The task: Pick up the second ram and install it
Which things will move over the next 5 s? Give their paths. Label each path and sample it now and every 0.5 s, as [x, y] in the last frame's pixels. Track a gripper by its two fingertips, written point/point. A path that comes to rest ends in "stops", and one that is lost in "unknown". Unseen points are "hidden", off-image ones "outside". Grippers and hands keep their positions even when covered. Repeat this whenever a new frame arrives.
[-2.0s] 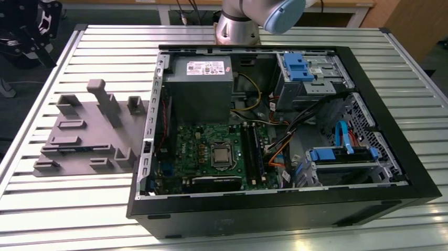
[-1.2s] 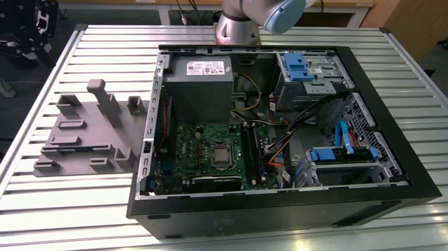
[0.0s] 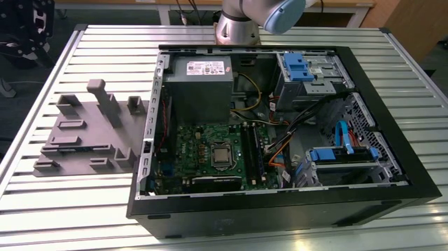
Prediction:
gripper: [47, 67]/[47, 67] [46, 68]/[46, 68] [45, 68]/[45, 68] [45, 68]/[45, 68] [45, 68]/[45, 69] [45, 69]/[44, 69] [44, 69]/[43, 70] [42, 71]/[42, 71] stops

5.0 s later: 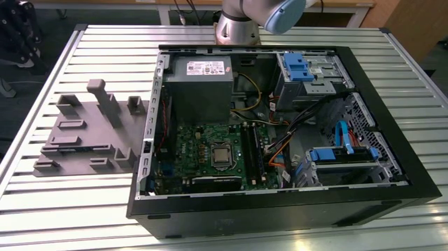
gripper: [41, 74]/[40, 75] [40, 76]/[40, 77] [40, 79]/[39, 79] [39, 83]/[39, 83] [38, 87]/[37, 87] [37, 90]/[37, 90] [37, 92]/[37, 92] [38, 94]/[38, 94] [38, 96]/[38, 96] stops

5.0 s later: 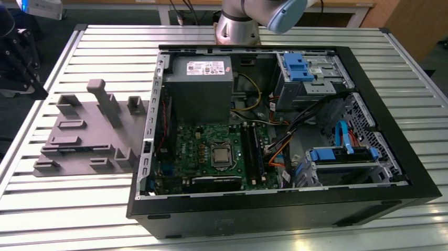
gripper: [40, 99]/[40, 99] [42, 102]/[42, 103] [43, 104]/[43, 104] [44, 105]/[44, 105] [44, 106]/[44, 106] [45, 107]/[45, 107] [46, 108]/[46, 108] stops

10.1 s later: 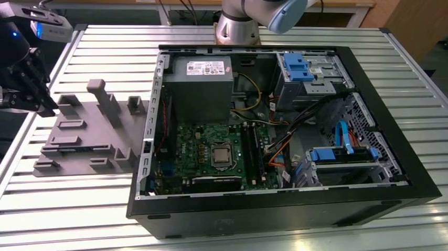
gripper: [51, 110]/[49, 117] [52, 111]/[49, 117] [52, 111]/[49, 117] [52, 111]/[49, 118] [53, 114]/[51, 120] [56, 116]/[53, 123] [57, 118]/[55, 125] [58, 120]/[56, 126] [60, 120]/[56, 129] [60, 123]/[57, 132] [61, 125]/[58, 135]

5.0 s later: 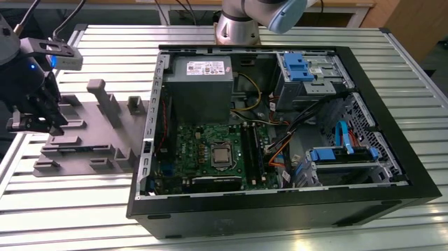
gripper: [61, 125]/[58, 135] [63, 128]/[60, 138] [65, 131]/[62, 140] [67, 134]/[64, 143] [68, 136]/[65, 145] [68, 136]/[65, 145] [68, 137]/[65, 146] [69, 139]/[66, 148] [70, 141]/[67, 150] [72, 143]/[69, 152] [73, 144]/[71, 153]

